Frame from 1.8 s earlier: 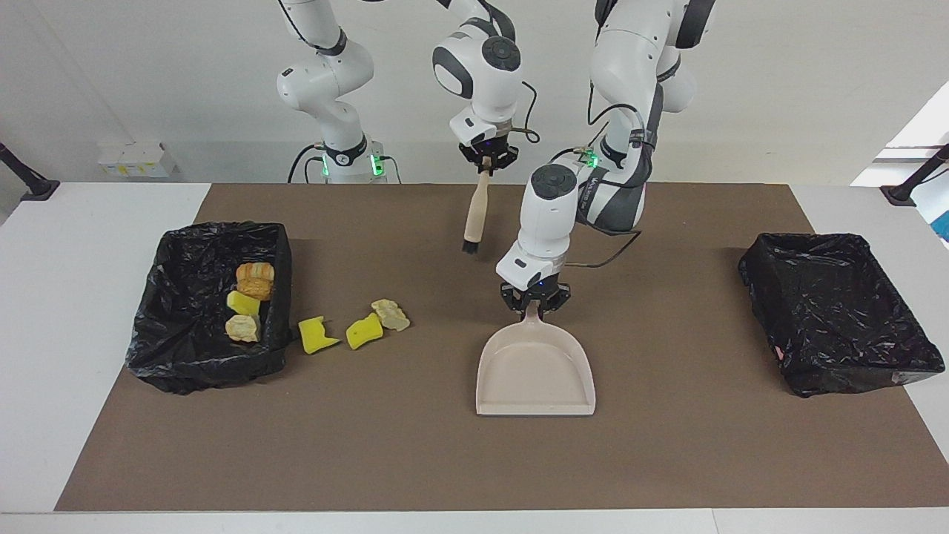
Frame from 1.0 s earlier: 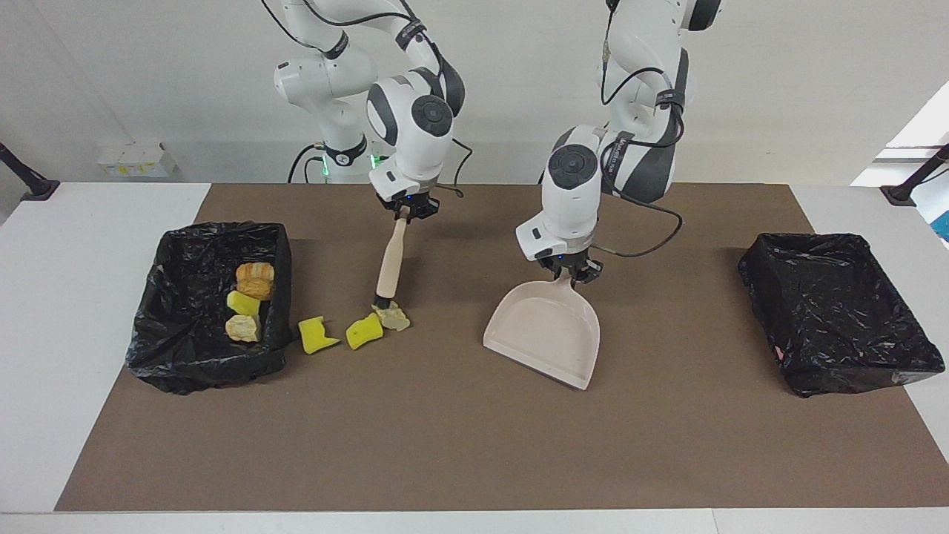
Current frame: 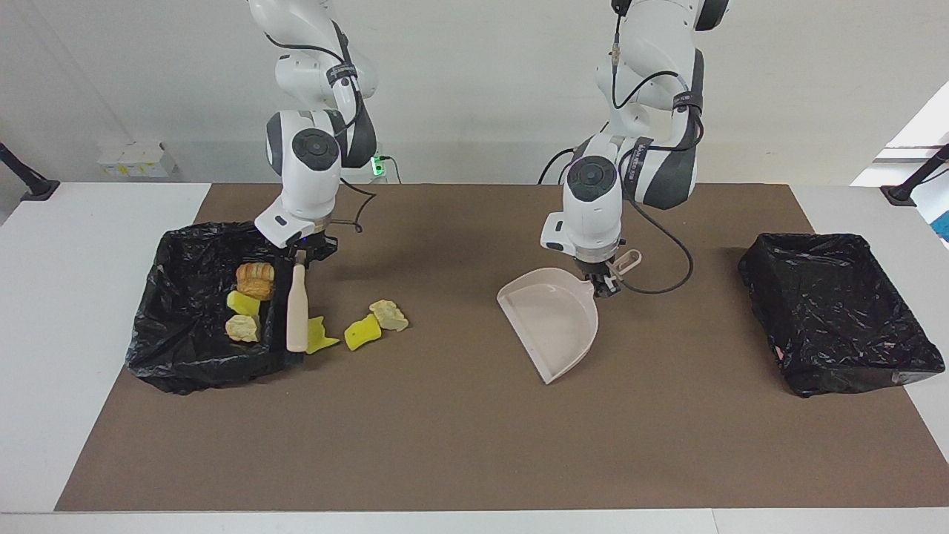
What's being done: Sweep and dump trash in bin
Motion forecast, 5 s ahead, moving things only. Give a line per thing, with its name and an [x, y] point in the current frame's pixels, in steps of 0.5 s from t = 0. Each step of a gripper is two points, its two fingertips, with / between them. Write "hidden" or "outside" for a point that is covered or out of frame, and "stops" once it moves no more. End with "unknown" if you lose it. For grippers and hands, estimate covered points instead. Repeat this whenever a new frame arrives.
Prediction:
beige hand brush: [297, 306] [346, 310] [421, 293] [459, 282] [410, 280] [413, 268] [458, 268] [496, 264] [476, 246] [485, 225] [515, 220]
beige dustpan: [555, 314] [553, 304] [550, 297] [548, 293] [547, 292] [547, 291] [546, 290] [546, 289] [556, 287] [618, 272] [726, 253]
yellow sponge piece: [317, 335] [360, 331] [440, 312] [467, 311] [472, 311] [472, 311] [493, 314] [526, 316] [540, 312] [599, 298] [716, 280]
yellow sponge piece: [363, 331] [385, 323] [457, 294] [480, 290] [483, 289] [483, 289] [501, 290] [539, 292] [557, 290] [618, 277] [730, 257]
croissant piece: [390, 314] [400, 306] [437, 284] [435, 283] [434, 283] [437, 283] [479, 280] [526, 272] [547, 266] [607, 252] [708, 233]
robot's left gripper: [591, 283]/[599, 294] [591, 275]/[598, 287] [588, 270]/[594, 281] [584, 267]/[591, 278] [584, 267]/[590, 278] [584, 266]/[590, 277] [582, 266]/[588, 277] [582, 266]/[588, 277] [591, 273]/[594, 285] [662, 256]/[666, 268] [784, 230]/[793, 242]
robot's right gripper: [294, 265]/[306, 266] [339, 268]/[350, 268] [408, 255]/[419, 253] [453, 242]/[464, 240] [403, 237]/[413, 237] [413, 224]/[423, 225] [447, 232]/[457, 232] [494, 227]/[503, 225] [460, 204]/[470, 202] [476, 188]/[486, 187] [509, 189]/[519, 189]

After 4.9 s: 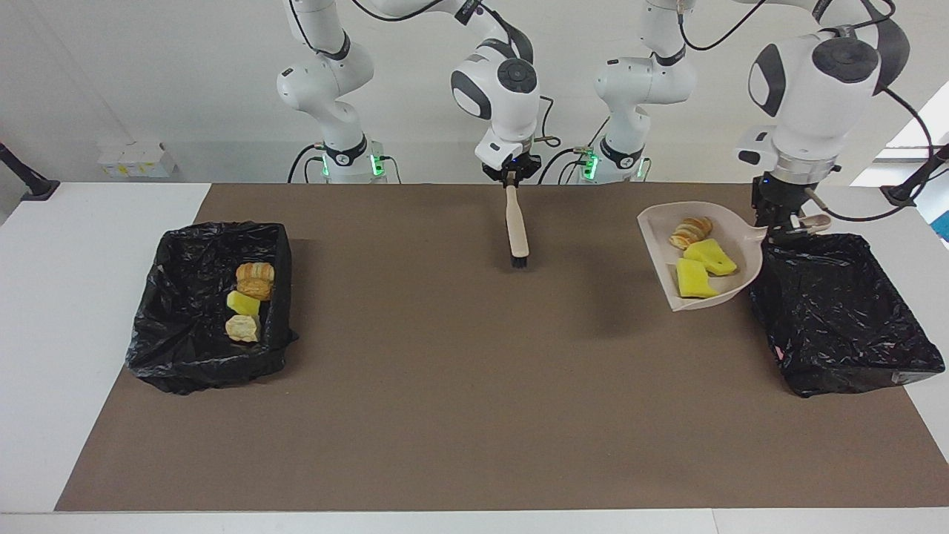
beige dustpan: [707, 252] [805, 257] [872, 271] [898, 269] [913, 253] [920, 241] [882, 256] [775, 287] [673, 314] [586, 339] [535, 343]
yellow sponge piece: [695, 279] [803, 287] [875, 300] [895, 303] [895, 290] [879, 310] [873, 319] stops
yellow sponge piece: [710, 257] [810, 260] [881, 272] [905, 272] [906, 253] [868, 272] hidden [853, 282] stops
croissant piece: [691, 231] [780, 238] [843, 251] [846, 259] [837, 262] [833, 262] hidden [832, 261] stops
robot's left gripper: [760, 232]/[767, 245] [859, 228]/[872, 239] [932, 233]/[946, 244] outside outside outside outside [805, 239]/[822, 248] [676, 259]/[694, 261] [569, 291]/[585, 291] [521, 299]/[536, 300]
robot's right gripper: [506, 186]/[515, 186] [508, 193]/[525, 193] [482, 183]/[520, 184] [425, 178]/[468, 174] [345, 196]/[392, 185] [276, 205]/[327, 194] [239, 206]/[292, 198] [223, 207]/[276, 203] stops

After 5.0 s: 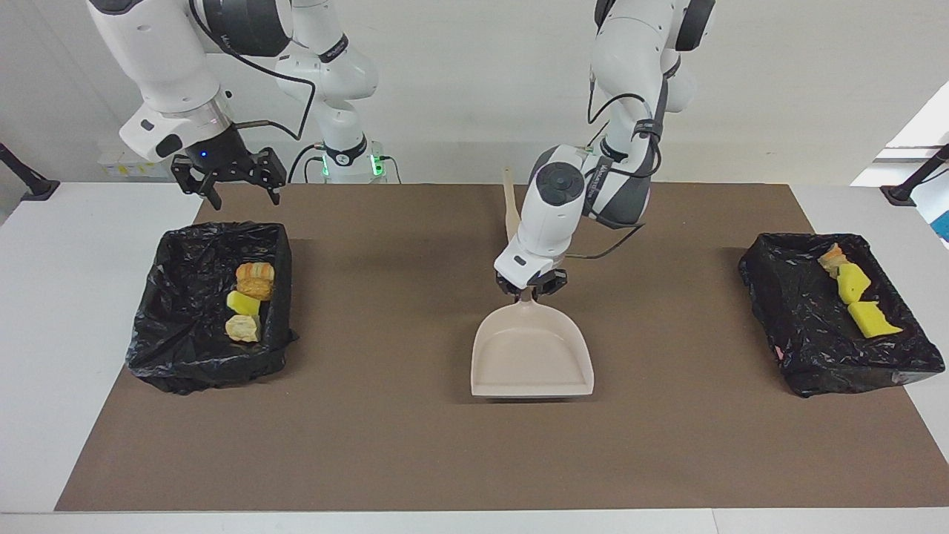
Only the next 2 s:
robot's left gripper: [517, 300]/[531, 300] [508, 309]/[537, 307] [591, 284]/[635, 287] [711, 210]/[763, 213] [753, 180]/[809, 181]

